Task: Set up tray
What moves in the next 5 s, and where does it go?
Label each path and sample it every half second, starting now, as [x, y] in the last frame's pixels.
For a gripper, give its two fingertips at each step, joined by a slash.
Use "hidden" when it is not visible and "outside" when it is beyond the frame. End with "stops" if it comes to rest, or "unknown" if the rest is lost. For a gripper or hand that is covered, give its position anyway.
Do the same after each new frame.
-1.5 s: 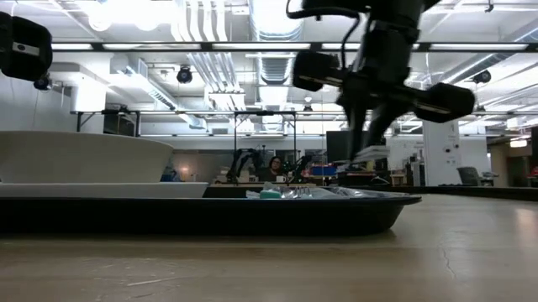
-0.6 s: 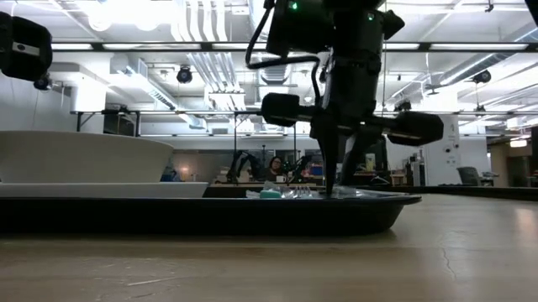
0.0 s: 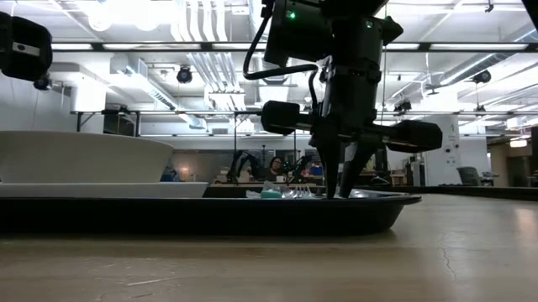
robot's right gripper: [336, 206]/[337, 206] [331, 206]/[345, 208] [323, 200]/[341, 202] [319, 181]/[332, 183] [273, 152]/[284, 156] [260, 137]/[271, 142] [260, 136]/[265, 140] [227, 117]/[227, 120] [275, 108]/[272, 110] [376, 83]/[372, 86] [408, 57]/[403, 60]

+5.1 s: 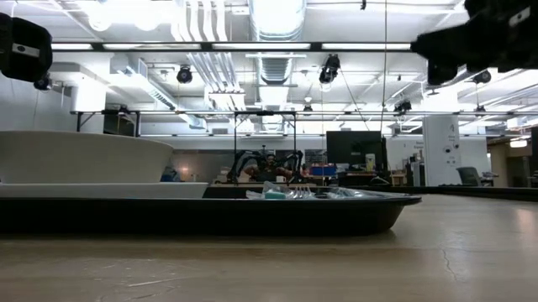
robot's right gripper: [413, 44]/[407, 49] [440, 12]/[433, 18] [439, 38]/[432, 41] [438, 65]/[432, 66] [436, 80]/[429, 81] stops

